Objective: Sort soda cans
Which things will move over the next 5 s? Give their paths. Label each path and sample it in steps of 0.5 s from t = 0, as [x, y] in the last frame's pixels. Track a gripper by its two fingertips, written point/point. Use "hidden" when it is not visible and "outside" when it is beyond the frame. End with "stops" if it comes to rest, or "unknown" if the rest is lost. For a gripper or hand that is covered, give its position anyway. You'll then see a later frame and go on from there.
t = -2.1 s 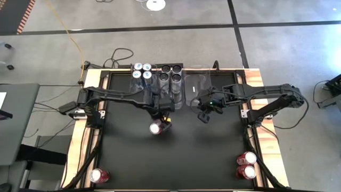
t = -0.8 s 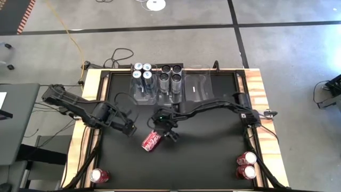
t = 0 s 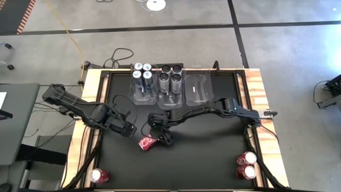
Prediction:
red soda can: [149, 141] [150, 118] [149, 93] [145, 83] [143, 79] [143, 82] [147, 91] [160, 97] [165, 99] [165, 97] [163, 89]
robot's left gripper: [122, 121]/[132, 129] [128, 108]/[137, 115] [127, 92]/[137, 103] [136, 77]/[147, 91] [141, 70]/[150, 82] [140, 71]/[147, 83] [147, 84]/[153, 96] [162, 89]/[166, 102] [167, 91]/[169, 105] [167, 88]/[171, 101] [166, 86]/[171, 99]
robot's right gripper: [157, 141]/[151, 133] [158, 126]/[153, 118] [156, 103]/[151, 96] [152, 96]/[147, 87] [149, 91]/[144, 80] [153, 90]/[149, 81] [167, 85]/[163, 73] [163, 98]/[159, 82] [165, 106]/[160, 91] [165, 104]/[161, 92] [164, 99]/[160, 88]

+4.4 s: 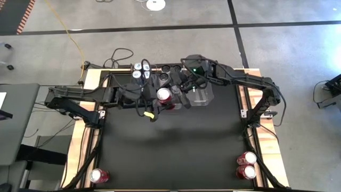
red soda can: [166, 99] [164, 90] [162, 82] [170, 72] [180, 71] [192, 72] [192, 75] stops
robot's left gripper: [167, 89]/[171, 102] [167, 86]/[171, 99] [148, 82]/[155, 96] [128, 78]/[136, 88] [134, 87]/[142, 96] [140, 87]/[148, 95] [140, 86]/[149, 93] [140, 84]/[148, 93] [140, 84]/[148, 95] [116, 118]/[122, 127] [103, 141]/[109, 151]
robot's right gripper: [165, 105]/[161, 92] [164, 100]/[161, 89] [160, 85]/[159, 73] [169, 71]/[168, 61] [180, 65]/[181, 56] [189, 69]/[193, 63] [188, 72]/[194, 67] [187, 73]/[194, 67] [189, 69]/[197, 64] [204, 56]/[210, 56] [199, 65]/[204, 62]

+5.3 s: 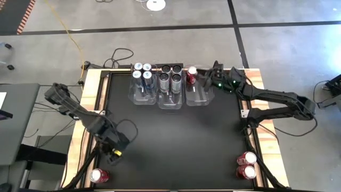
red soda can: [100, 175] [98, 175] [97, 173] [102, 167] [108, 160] [125, 145] [140, 133] [144, 133] [148, 133] stops
robot's left gripper: [106, 155]/[112, 166] [100, 165]/[106, 179] [91, 166]/[94, 182] [90, 169]/[91, 183] [99, 155]/[101, 167] [122, 138]/[125, 149] [135, 131]/[138, 141] [149, 125]/[152, 137] [160, 109]/[165, 122] [156, 115]/[159, 126] [141, 121]/[143, 130]
robot's right gripper: [193, 74]/[197, 69] [189, 88]/[192, 81] [189, 92]/[191, 85] [189, 92]/[191, 85] [192, 90]/[193, 83] [200, 96]/[201, 89] [200, 106]/[201, 99] [200, 108]/[201, 100] [200, 116]/[200, 107] [200, 128]/[200, 118] [181, 132]/[180, 121]

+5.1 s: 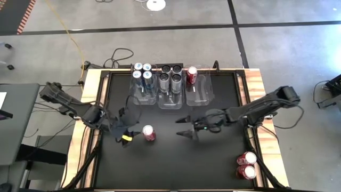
red soda can: [149, 133] [149, 133] [149, 133] [151, 131] [154, 128] [170, 108] [192, 84] [201, 78] [203, 77] stops
robot's left gripper: [140, 122]/[141, 132] [141, 128]/[143, 137] [141, 126]/[143, 138] [143, 121]/[145, 133] [142, 120]/[146, 131] [137, 108]/[140, 119] [134, 99]/[139, 110] [133, 97]/[139, 107] [131, 89]/[139, 99] stops
robot's right gripper: [176, 133]/[176, 121] [160, 133]/[159, 120] [151, 135]/[150, 122] [147, 136]/[147, 123] [150, 132]/[150, 122] [163, 113]/[164, 102] [186, 84]/[191, 75] [198, 75]/[204, 68] [197, 74]/[202, 68] [196, 76]/[201, 70] [198, 72]/[204, 66]

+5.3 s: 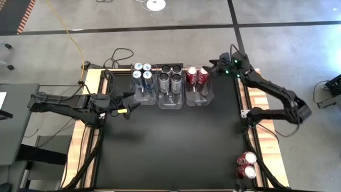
red soda can: [247, 159] [247, 159] [247, 159] [247, 159] [247, 159] [247, 159] [247, 159] [245, 160] [236, 161] [216, 148] [197, 134]
robot's left gripper: [135, 93]/[141, 103] [137, 97]/[141, 108] [139, 106]/[140, 117] [139, 111]/[139, 124] [142, 122]/[141, 134] [145, 126]/[145, 138] [146, 125]/[145, 137] [146, 124]/[145, 136] [146, 121]/[146, 133] stops
robot's right gripper: [202, 66]/[208, 61] [202, 90]/[207, 86] [200, 118]/[206, 117] [222, 143]/[231, 142] [239, 148]/[248, 144] [239, 153]/[251, 148] [243, 160]/[256, 154] [240, 164]/[254, 159] [233, 166]/[244, 163] [209, 153]/[220, 154] [190, 134]/[201, 135]

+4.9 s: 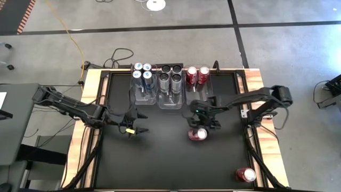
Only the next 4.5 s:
red soda can: [198, 134] [195, 132] [193, 130] [191, 129] [189, 129] [190, 129] [190, 130] [191, 131] [190, 125] [190, 116]
robot's right gripper: [192, 136]/[203, 137] [189, 131]/[199, 131] [188, 130]/[199, 131] [185, 129]/[198, 129] [183, 128]/[193, 124] [186, 129]/[194, 120] [186, 130]/[193, 118] [187, 133]/[192, 120] [186, 134]/[190, 122] [188, 129]/[190, 119]

